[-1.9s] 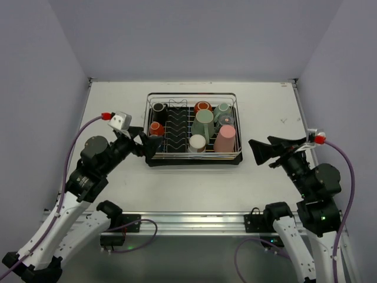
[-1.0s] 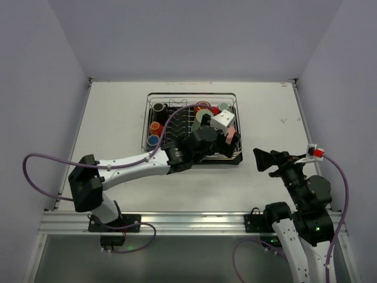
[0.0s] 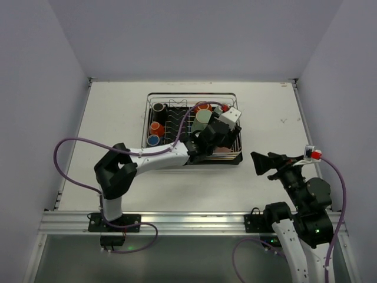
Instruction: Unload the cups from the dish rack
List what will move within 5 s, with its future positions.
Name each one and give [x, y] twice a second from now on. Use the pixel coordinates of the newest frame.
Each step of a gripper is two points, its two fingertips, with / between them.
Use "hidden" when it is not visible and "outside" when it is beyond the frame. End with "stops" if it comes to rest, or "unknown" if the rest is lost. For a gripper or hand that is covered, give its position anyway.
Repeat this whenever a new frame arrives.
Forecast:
pink tumbler: [225, 139] [213, 124] [211, 130] [224, 129] [241, 106] [265, 97] [262, 109] [258, 111] stops
robot's left gripper: [221, 126]/[234, 134] [211, 108]/[227, 116] [193, 117]/[201, 122] [205, 123]/[211, 128] [174, 122]/[189, 129] [153, 142]/[173, 150] [153, 144]/[173, 153] [159, 146]/[178, 157] [182, 138]/[200, 149] [192, 135]/[211, 145] [190, 135]/[209, 144]
robot's right gripper: [253, 152]/[268, 152] [240, 148]/[252, 148] [230, 150]/[232, 143] [226, 143]/[225, 140] [236, 116]/[236, 116] [262, 92]/[263, 92] [256, 106]/[256, 106] [248, 111]/[256, 111] [250, 100]/[266, 102] [239, 127]/[253, 129] [237, 125]/[251, 127]

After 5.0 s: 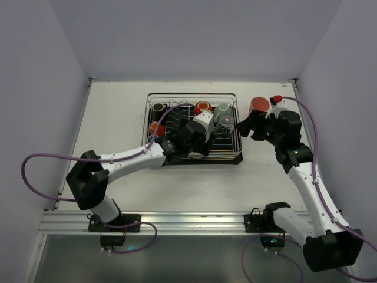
white cup with brown band: [197, 144] [198, 143] [200, 134] [208, 134] [212, 134] [267, 105] [289, 110] [282, 121] stops
robot's left gripper: [190, 135]/[209, 145] [192, 135]/[206, 142] [188, 119]/[203, 124] [201, 126]/[210, 132] [197, 127]/[209, 134] [159, 134]/[178, 143] [153, 149]/[173, 160] [155, 150]/[174, 161] [155, 150]/[174, 161] [173, 140]/[193, 148] [199, 115]/[220, 121]
robot's right gripper: [237, 125]/[251, 127] [235, 127]/[248, 128] [227, 134]/[233, 134] [219, 140]/[218, 138] [217, 138]/[217, 138] [260, 98]/[260, 98] [286, 105]/[286, 105] [278, 117]/[278, 117] [274, 112]/[283, 117] [262, 108]/[274, 116] [243, 135]/[256, 139]

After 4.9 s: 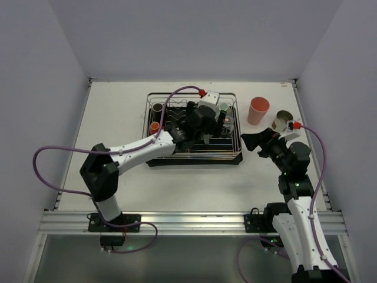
large green mug: [203, 125] [203, 125] [203, 125] [203, 125] [200, 121] [204, 126] [210, 135] [217, 133] [238, 130] [271, 133] [262, 135]
robot's left gripper: [198, 117]/[219, 123] [193, 110]/[214, 115] [195, 112]/[214, 118] [197, 114]/[214, 119] [193, 106]/[211, 111] [190, 113]/[206, 116] [200, 122]/[211, 125] [202, 121]/[212, 125] [158, 116]/[179, 122] [150, 132]/[172, 141] [153, 139]/[173, 149]
robot's right gripper: [243, 135]/[256, 139] [239, 139]/[252, 141] [237, 139]/[249, 140] [236, 139]/[248, 140] [231, 138]/[242, 140] [223, 134]/[227, 133] [214, 140]/[213, 137] [215, 137]/[215, 136] [244, 120]/[246, 121] [261, 132]/[262, 132] [251, 135]/[252, 136]

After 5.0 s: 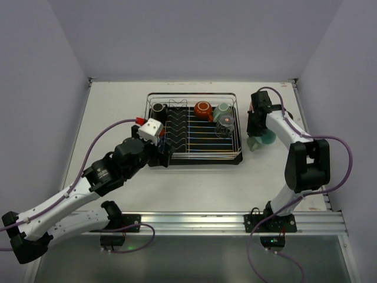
clear glass: [225, 126] [225, 126] [225, 126] [225, 126] [225, 126] [220, 126] [223, 132] [228, 135] [252, 123] hidden [291, 136]
robot's left gripper: [153, 139]/[174, 149] [162, 135]/[182, 145] [201, 122]/[220, 131] [220, 115]/[238, 124] [220, 116]/[236, 125] [213, 117]/[227, 125] [214, 123]/[223, 129] [218, 127]/[224, 132] [194, 129]/[207, 139] [154, 143]/[172, 154] [153, 149]/[171, 161]
robot's right gripper: [251, 135]/[252, 135] [249, 127]/[260, 128] [251, 127]/[266, 130] [245, 140]/[257, 140] [245, 140]/[256, 140] [241, 139]/[252, 138] [234, 141]/[238, 140] [228, 141]/[228, 140] [244, 126]/[244, 126] [285, 135]/[285, 135] [282, 137]/[282, 137]

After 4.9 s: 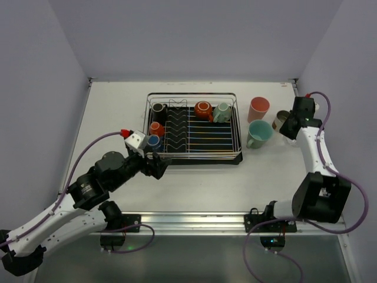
clear glass: [292, 135] [288, 139] [286, 141] hidden hidden hidden [286, 141] [286, 141] hidden [286, 141] [286, 141]
round orange mug: [203, 110] [203, 110] [203, 110] hidden [203, 110] [203, 110] [203, 110] [201, 113] [197, 109] [203, 124] [204, 128]
robot's left gripper: [153, 148]/[171, 160] [154, 149]/[172, 161] [161, 149]/[178, 161] [185, 128]/[204, 135] [198, 101]/[218, 104] [194, 104]/[213, 107] [194, 107]/[213, 110] [194, 109]/[211, 112] [187, 106]/[204, 108] [201, 120]/[209, 125] [206, 123]/[208, 131]
robot's right gripper: [285, 133]/[286, 134] [277, 139]/[277, 139] [275, 133]/[282, 138] [270, 126]/[280, 133] [250, 137]/[263, 140] [240, 142]/[252, 143] [236, 144]/[248, 143] [235, 143]/[246, 143] [227, 138]/[233, 140] [217, 136]/[218, 136] [216, 131]/[214, 130]

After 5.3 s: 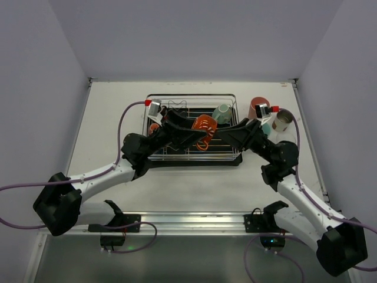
round orange mug: [204, 130] [207, 134] [211, 135] [222, 134] [249, 147] [262, 162] [255, 164] stops
robot's left gripper: [206, 123]/[206, 132] [209, 128]/[209, 137] [212, 129]/[213, 139] [204, 131]/[211, 144] [159, 128]/[177, 139] [151, 138]/[171, 148] [158, 139]/[177, 150] [183, 126]/[202, 136] [213, 108]/[230, 117] [216, 106]/[232, 115] [217, 108]/[230, 116]
robot's right gripper: [218, 134]/[214, 132] [222, 136]/[217, 132] [212, 133]/[210, 132] [217, 131]/[217, 131] [249, 142]/[250, 142] [254, 158]/[255, 159] [248, 155]/[250, 157] [247, 144]/[257, 151] [251, 141]/[263, 145] [250, 143]/[261, 147] [249, 144]/[260, 147]

